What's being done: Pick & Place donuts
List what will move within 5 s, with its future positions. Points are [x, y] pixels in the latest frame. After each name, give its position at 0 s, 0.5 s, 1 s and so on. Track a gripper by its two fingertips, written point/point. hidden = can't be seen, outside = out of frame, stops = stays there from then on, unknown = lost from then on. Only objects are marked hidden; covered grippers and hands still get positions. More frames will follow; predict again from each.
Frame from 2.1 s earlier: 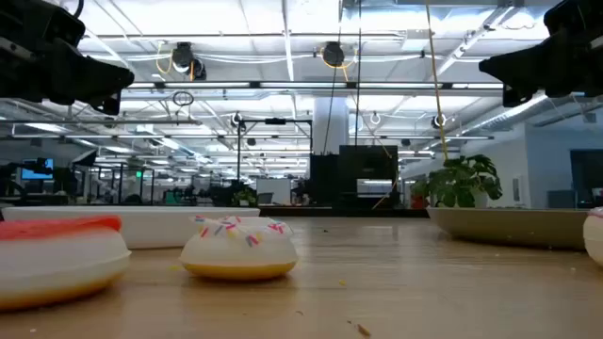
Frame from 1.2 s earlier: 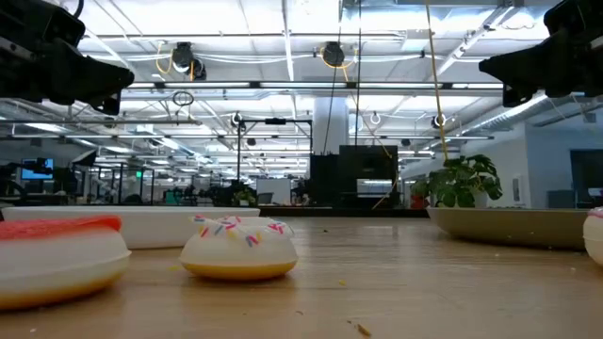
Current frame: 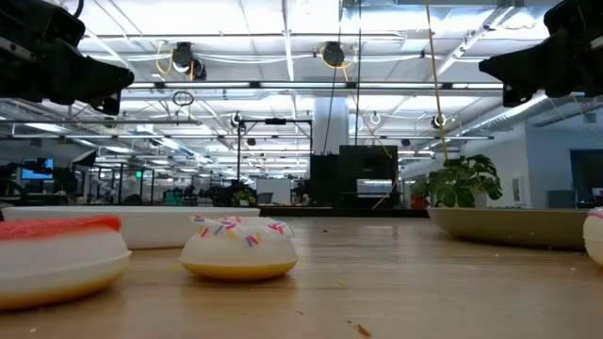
robot's left gripper: [136, 78]/[132, 75] [136, 78]/[132, 75] [136, 78]/[132, 75] [136, 78]/[132, 75] [136, 78]/[132, 75] [136, 77]/[132, 74] [137, 61]/[133, 58] [153, 76]/[152, 74] [153, 66]/[152, 64] [153, 54]/[152, 51] [154, 59]/[153, 57]
robot's right gripper: [481, 85]/[481, 85] [481, 85]/[481, 85] [481, 84]/[481, 84] [481, 85]/[481, 85] [481, 84]/[481, 84] [481, 84]/[481, 84] [482, 84]/[482, 84] [482, 84]/[482, 84] [490, 63]/[490, 63] stops

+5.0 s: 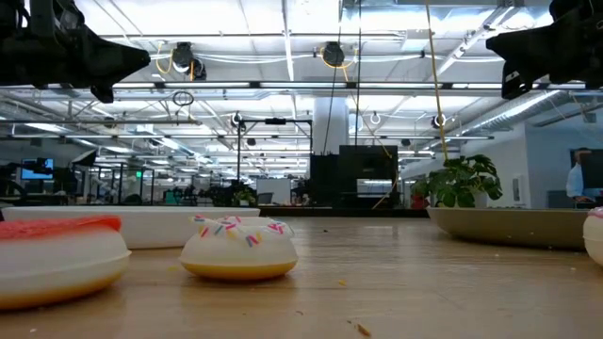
robot's right gripper: [490, 61]/[490, 61] [492, 9]/[492, 9] outside outside outside outside outside outside outside outside outside

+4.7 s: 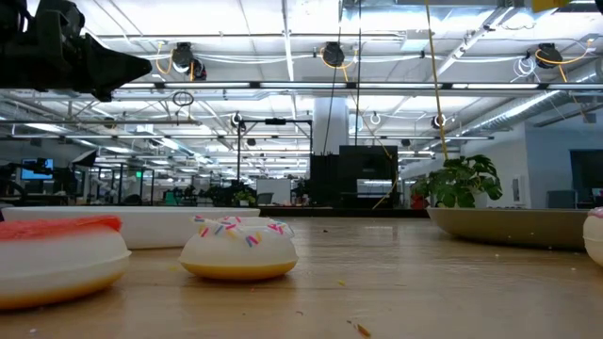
chocolate-iced donut: hidden hidden hidden hidden hidden [592, 1] [466, 80] [480, 149] [496, 206] [516, 215] [523, 214]
tan plate: [537, 228] [537, 228] [537, 228] [537, 228] [537, 228] [537, 228] [537, 228] [537, 228] [540, 228] [552, 228] [550, 228]
robot's right gripper: outside outside outside outside outside outside [460, 89]/[459, 91] [457, 163]/[456, 163] [482, 209]/[480, 209] [494, 219]/[490, 219] [496, 194]/[482, 198]

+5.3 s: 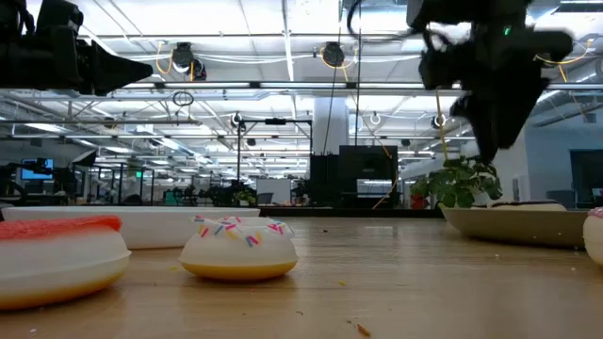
robot's left gripper: [157, 71]/[156, 70] [157, 72]/[156, 71] [157, 73]/[156, 72] [156, 68]/[156, 66] [156, 68]/[156, 66] [155, 59]/[155, 57] stops
robot's right gripper: [494, 144]/[482, 151] [515, 95]/[513, 96] [499, 71]/[499, 71] [498, 57]/[498, 57] [593, 25]/[593, 25] outside outside outside outside outside outside

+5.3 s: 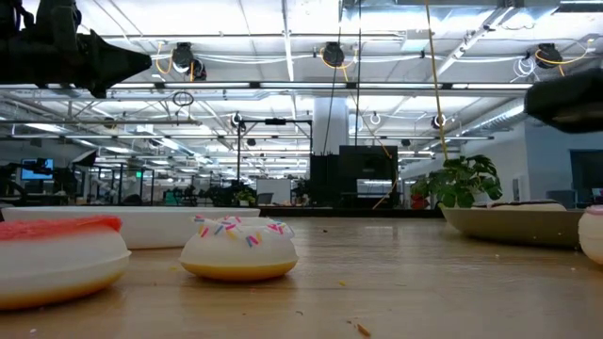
chocolate-iced donut: [528, 214] [528, 214] [528, 214] [528, 214] [528, 214] [528, 214] [528, 214] [515, 214] [526, 214] stops
pink-iced donut: [601, 236] [599, 169] [595, 101] [590, 55] [580, 93] [596, 161] [601, 199] [601, 206] [601, 214] stops
robot's right gripper: outside outside outside outside [576, 58]/[574, 59] [600, 179]/[598, 179] outside outside outside [597, 163]/[564, 164] [597, 164]/[565, 160]

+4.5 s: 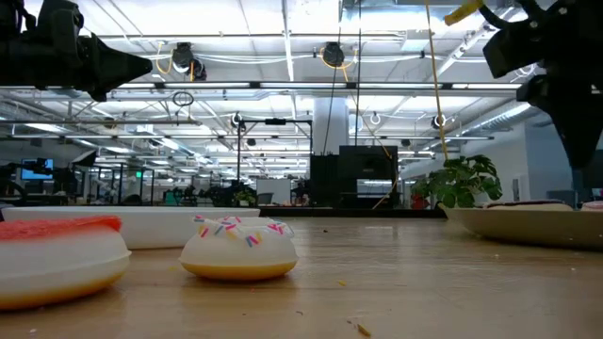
chocolate-iced donut: [529, 214] [529, 214] [529, 214] [532, 214] [546, 214] [558, 214] [546, 214] [543, 214] stops
pink-iced donut: [601, 216] [601, 216] [601, 216] [601, 216] [601, 216] [601, 207] [601, 197] [599, 203] [597, 207] stops
tan plate: [555, 228] [555, 228] [555, 228] [558, 228] [573, 228] [582, 228] [568, 228] [565, 228] stops
robot's right gripper: [597, 163]/[564, 164] [597, 164]/[565, 160] [600, 190]/[567, 183] outside/[576, 203] outside/[590, 222] outside [588, 204]/[585, 203] [586, 212]/[570, 209] [584, 199]/[554, 194] [551, 111]/[529, 118] [567, 49]/[563, 52]

